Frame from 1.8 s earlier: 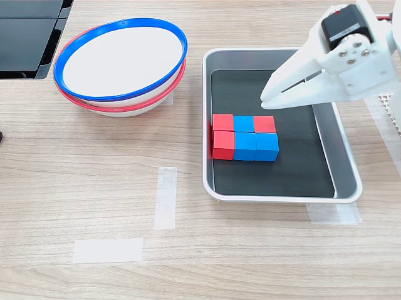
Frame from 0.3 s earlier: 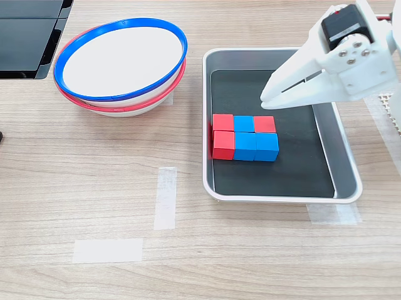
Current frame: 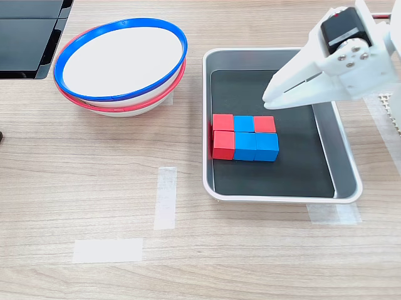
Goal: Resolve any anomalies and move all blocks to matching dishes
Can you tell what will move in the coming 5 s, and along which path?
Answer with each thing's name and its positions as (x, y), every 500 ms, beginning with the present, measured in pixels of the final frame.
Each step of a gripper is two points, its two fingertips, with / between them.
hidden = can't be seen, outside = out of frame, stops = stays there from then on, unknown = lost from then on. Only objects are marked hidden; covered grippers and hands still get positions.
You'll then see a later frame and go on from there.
blue-rimmed bowl: (120, 62) (120, 62) (120, 62) (114, 56) (104, 41) (88, 43) (54, 96) (76, 171) (95, 186) stops
gripper: (272, 86)/(272, 86) (210, 39)/(198, 32) (183, 56)/(171, 52) (172, 58)/(165, 55) (165, 34)/(165, 34) (150, 5)/(150, 5) (137, 63)/(137, 63) (148, 139)/(148, 139) (183, 163)/(183, 163) (173, 179)/(173, 179) (176, 169)/(169, 170)

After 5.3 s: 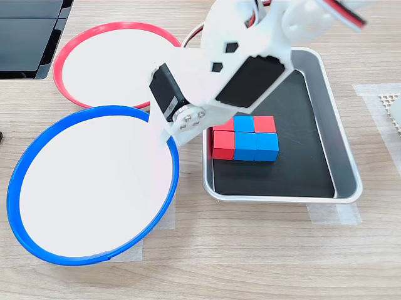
blue-rimmed bowl: (93, 185) (91, 187) (88, 193) stops
red cube: (223, 126) hidden hidden hidden (223, 126) (223, 126) (223, 126) (224, 121) (226, 107) stops
red cube: (224, 145) (224, 145) (224, 145) (224, 145) (224, 145) (224, 145) (224, 145) (224, 140) (226, 128) stops
blue cube: (244, 127) (244, 127) hidden hidden (244, 127) hidden hidden hidden (248, 84) (248, 84) hidden
blue cube: (245, 146) (245, 146) (245, 146) (245, 146) (245, 146) (245, 146) (245, 146) (246, 134) (249, 104) (250, 98) hidden
gripper: (164, 146)/(162, 146) (164, 155)/(164, 155) (158, 164)/(158, 164) (180, 153)/(173, 155) (224, 88)/(213, 91) (244, 90)/(244, 91) (250, 157)/(250, 157) (239, 137)/(239, 137) (249, 96)/(249, 96) (277, 120)/(265, 124) (278, 132)/(258, 138)

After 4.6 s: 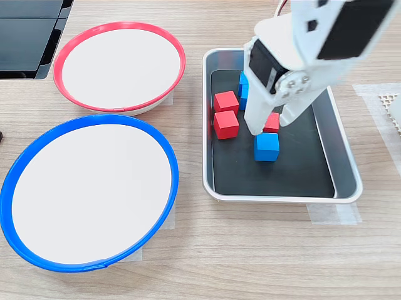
red cube: (267, 126) (267, 126) (267, 126) (267, 126) (267, 126) (267, 126) (267, 126) (238, 135) (165, 158) (125, 131) (132, 40)
blue cube: (266, 147) (263, 145) (244, 149) (163, 176) (83, 203) stops
gripper: (275, 123)/(261, 127) (279, 137)/(259, 144) (249, 129)/(247, 129) (117, 150)/(115, 150) (169, 137)/(151, 142) (267, 88)/(260, 94) (267, 103)/(261, 116) (263, 116)/(261, 121) (173, 127)/(171, 128) (118, 124)/(115, 124) (138, 36)/(126, 34)

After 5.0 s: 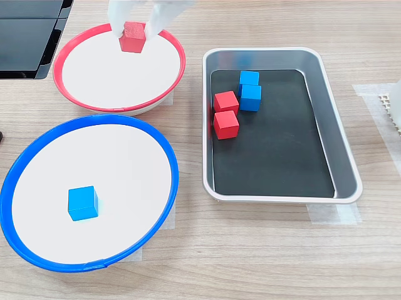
red cube: (226, 125) (226, 125) (226, 125) (227, 125) (213, 100) (173, 57) (137, 73) (133, 74) stops
red cube: (132, 37) (122, 69) (116, 90) stops
blue cube: (250, 98) (250, 98) (250, 98) (250, 98) (250, 98) (250, 98) (250, 98) (250, 98) (256, 99) (261, 99) (261, 99)
gripper: (139, 37)/(130, 35) (173, 40)/(157, 39) (243, 96)/(229, 99) (239, 121)/(225, 126) (234, 110)/(233, 111) (170, 42)/(168, 42) (148, 44)/(135, 42) (240, 55)/(233, 56) (238, 88)/(228, 93) (231, 91)/(219, 96) (230, 96)/(221, 102)

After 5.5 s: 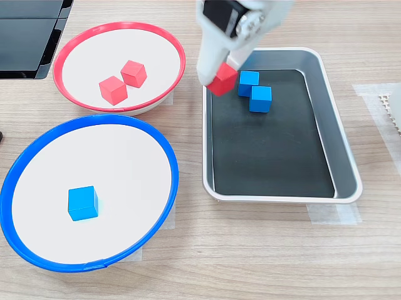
red cube: (221, 79) (149, 70) (128, 87) stops
red cube: (133, 74) (130, 72) (125, 69) stops
red cube: (113, 91) (110, 88) (106, 83) stops
blue cube: (248, 84) (248, 84) (248, 84) (248, 84) (239, 87) (195, 103) (151, 119) (134, 147) (116, 175) (106, 192) (106, 192)
blue cube: (261, 99) (261, 99) (261, 99) (261, 99) (261, 99) (261, 99) (261, 99) (261, 99) (261, 99) (258, 97) (251, 92)
gripper: (225, 74)/(224, 75) (159, 66)/(154, 66) (202, 41)/(191, 43) (258, 56)/(243, 57) (264, 79)/(247, 77) (251, 73)/(249, 73) (162, 114)/(160, 114) (136, 153)/(117, 155) (243, 58)/(242, 58) (276, 68)/(260, 67) (272, 87)/(255, 86)

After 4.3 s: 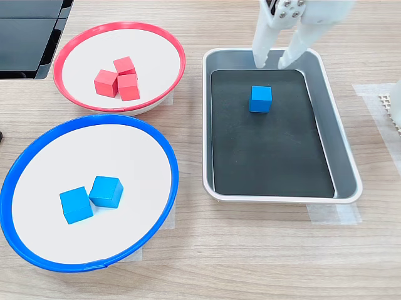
blue cube: (76, 205) (76, 205) (76, 205) (76, 205) (76, 205) (76, 216) (80, 222) (87, 220) (94, 217) stops
blue cube: (261, 99) (254, 94) (247, 90) (224, 93) (136, 131) (89, 177) (81, 197) stops
gripper: (275, 61)/(265, 61) (275, 81)/(258, 80) (259, 99)/(250, 99) (246, 74)/(244, 74) (141, 128)/(139, 128) (98, 140)/(76, 138) (149, 62)/(149, 62) (242, 76)/(242, 76) (270, 90)/(270, 90) stops

